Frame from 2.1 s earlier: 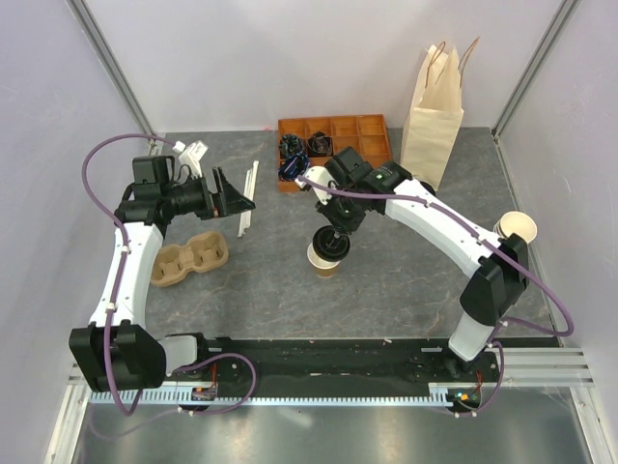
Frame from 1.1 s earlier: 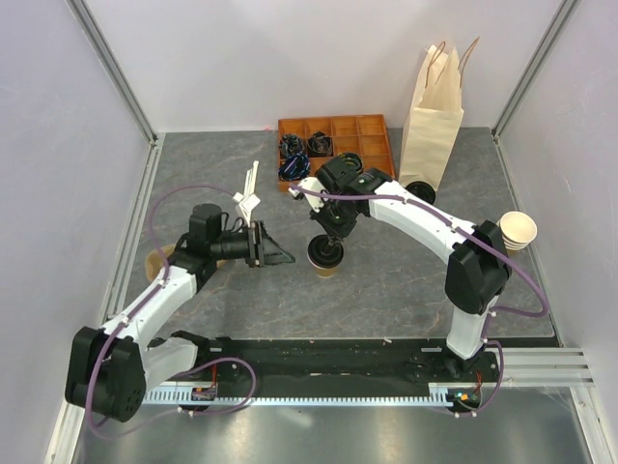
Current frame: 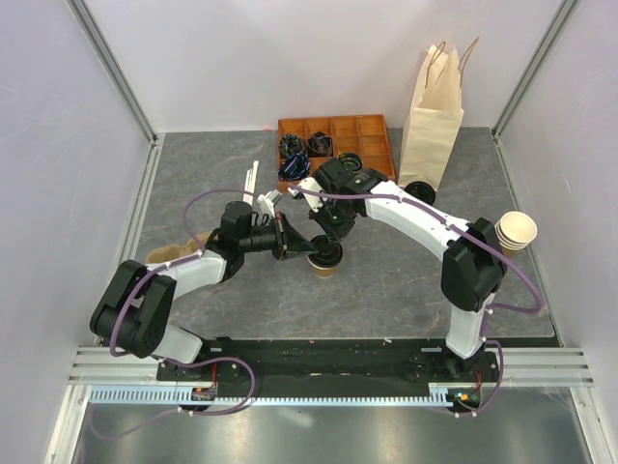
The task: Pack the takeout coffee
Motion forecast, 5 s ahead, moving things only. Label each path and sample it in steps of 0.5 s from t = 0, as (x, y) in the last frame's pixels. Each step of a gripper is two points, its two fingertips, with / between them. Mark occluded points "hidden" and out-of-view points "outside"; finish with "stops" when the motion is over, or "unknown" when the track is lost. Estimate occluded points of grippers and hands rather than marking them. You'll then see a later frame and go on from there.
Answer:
robot's right gripper: (333, 240)/(333, 240) (329, 243)/(330, 241) (326, 247)/(332, 238) (320, 240)/(329, 228) (334, 231)/(337, 229) (326, 251)/(326, 251) (326, 258)/(326, 258) stops

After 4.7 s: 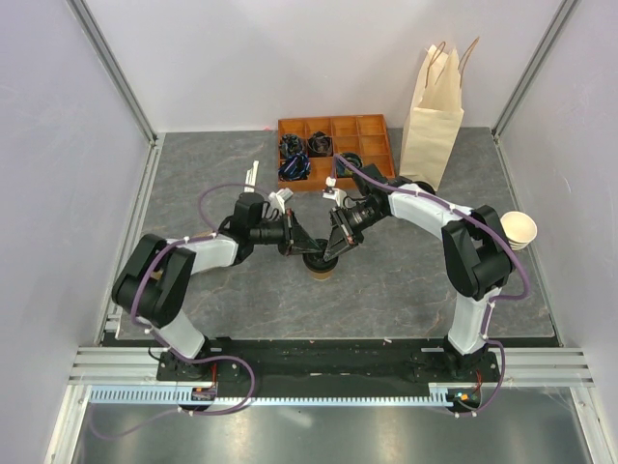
robot's left gripper: (322, 248)/(322, 248) (317, 236)/(318, 236) (315, 245)/(320, 252) (319, 236)/(325, 245) (318, 255)/(323, 266) (314, 256)/(320, 269) (311, 247)/(318, 259) (316, 248)/(322, 258) (317, 248)/(322, 256) (320, 233)/(327, 244) (317, 248)/(324, 258)
robot's right gripper: (326, 259)/(326, 259) (327, 258)/(327, 258) (327, 258)/(327, 258) (327, 258)/(327, 258) (327, 258)/(327, 258) (325, 251)/(325, 251) (330, 235)/(331, 234) (329, 241)/(330, 241) (328, 250)/(329, 250) stops

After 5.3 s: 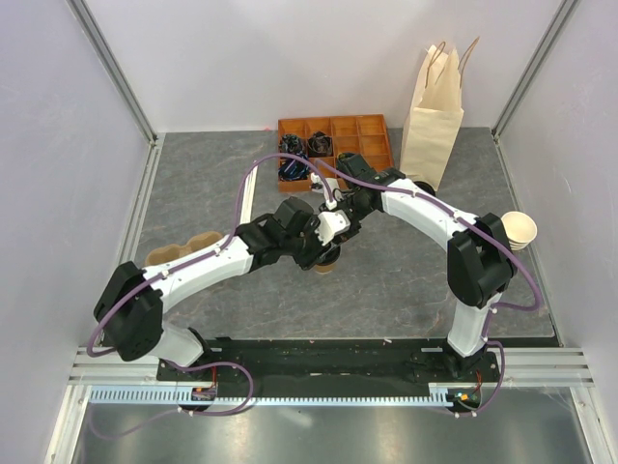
robot's left gripper: (316, 247)/(323, 259) (313, 239)/(321, 252) (314, 236)/(322, 248) (316, 240)/(323, 251) (316, 240)/(324, 252) (317, 241)/(324, 251) (317, 241)/(324, 251) (317, 241)/(324, 251) (316, 239)/(325, 252) (310, 233)/(320, 246) (311, 242)/(320, 251)
robot's right gripper: (327, 251)/(327, 250) (326, 251)/(327, 250) (327, 234)/(328, 233) (334, 227)/(335, 226) (331, 233)/(333, 231) (333, 239)/(333, 239) (331, 229)/(332, 228) (331, 238)/(331, 238) (331, 238)/(334, 236) (337, 237)/(340, 236) (339, 241)/(340, 241)

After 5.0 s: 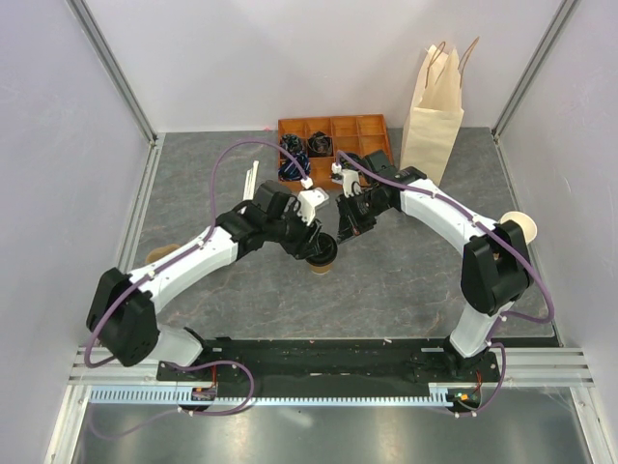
robot's left gripper: (311, 241)/(319, 251) (318, 241)/(326, 250) (319, 240)/(326, 251) (320, 239)/(326, 250) (320, 238)/(327, 249) (321, 238)/(327, 249) (321, 238)/(327, 248) (322, 238)/(328, 249) (323, 239)/(328, 249) (318, 240)/(326, 254) (306, 233)/(316, 248)
robot's right gripper: (339, 241)/(340, 241) (339, 241)/(340, 241) (338, 238)/(338, 238) (339, 228)/(339, 228) (338, 246)/(338, 246) (337, 224)/(340, 224) (336, 243)/(337, 243) (343, 234)/(353, 230) (352, 234)/(367, 225) (356, 239)/(372, 230) (361, 230)/(377, 221)

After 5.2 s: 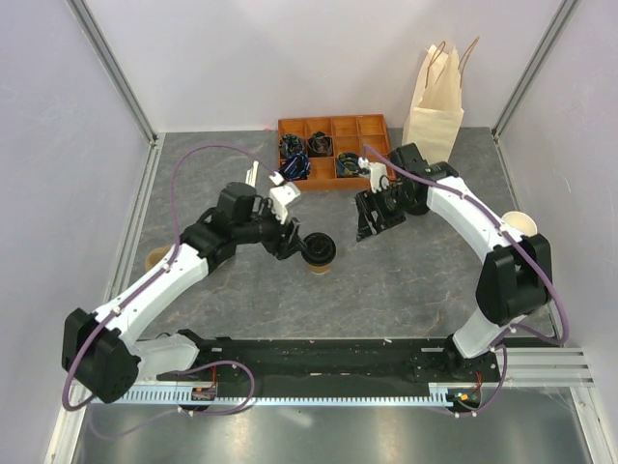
black cup lid: (319, 249) (316, 247) (309, 237) (291, 212) (278, 201) (277, 200) (277, 200) (277, 200) (277, 200) (277, 200) hidden
brown paper cup: (319, 257) (317, 256) (310, 246) (293, 221) (280, 210) (279, 210) (279, 210) hidden hidden hidden hidden
robot's left gripper: (294, 231)/(306, 246) (268, 238)/(282, 243) (259, 234)/(274, 237) (244, 229)/(258, 230) (227, 230)/(242, 229) (209, 232)/(227, 233) (206, 239)/(218, 252) (215, 247)/(223, 261) (213, 252)/(220, 264) (216, 258)/(218, 262) (216, 255)/(217, 257)
robot's right gripper: (358, 239)/(375, 231) (332, 270)/(346, 255) (317, 265)/(331, 252) (293, 236)/(309, 224) (280, 224)/(295, 213) (284, 227)/(299, 215) (261, 246)/(272, 240) (262, 246)/(273, 240) (262, 246)/(273, 240) (261, 246)/(273, 241) (255, 243)/(266, 238)

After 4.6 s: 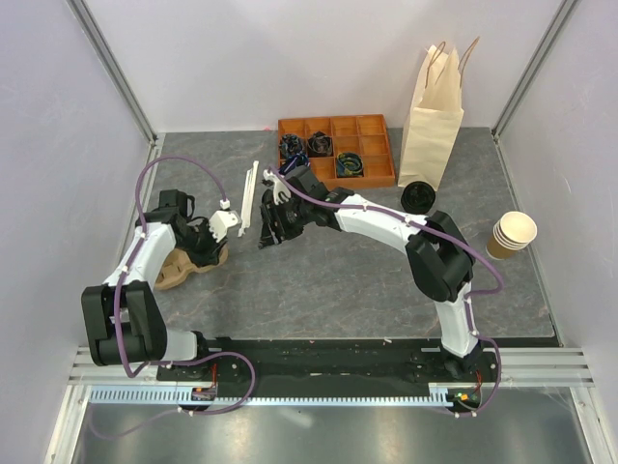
cardboard cup carrier: (189, 261) (188, 264) (189, 265) (191, 267) (193, 267) (196, 265) (195, 262) (183, 239) (204, 203) (265, 161) (307, 162)
robot's left gripper: (216, 258)/(218, 262) (216, 255)/(217, 257) (215, 255)/(216, 256) (214, 254)/(214, 254) (211, 249)/(211, 249) (217, 249)/(217, 249) (215, 246)/(215, 246) (218, 246)/(219, 249) (218, 238)/(230, 262) (216, 261)/(227, 282) (211, 258)/(216, 276)
robot's right gripper: (261, 246)/(273, 241) (254, 243)/(265, 238) (233, 240)/(242, 240) (220, 243)/(231, 243) (218, 241)/(233, 241) (217, 236)/(232, 237) (217, 234)/(228, 235) (220, 231)/(220, 231) (239, 197)/(239, 197) (314, 144)/(314, 144) (356, 171)/(356, 171)

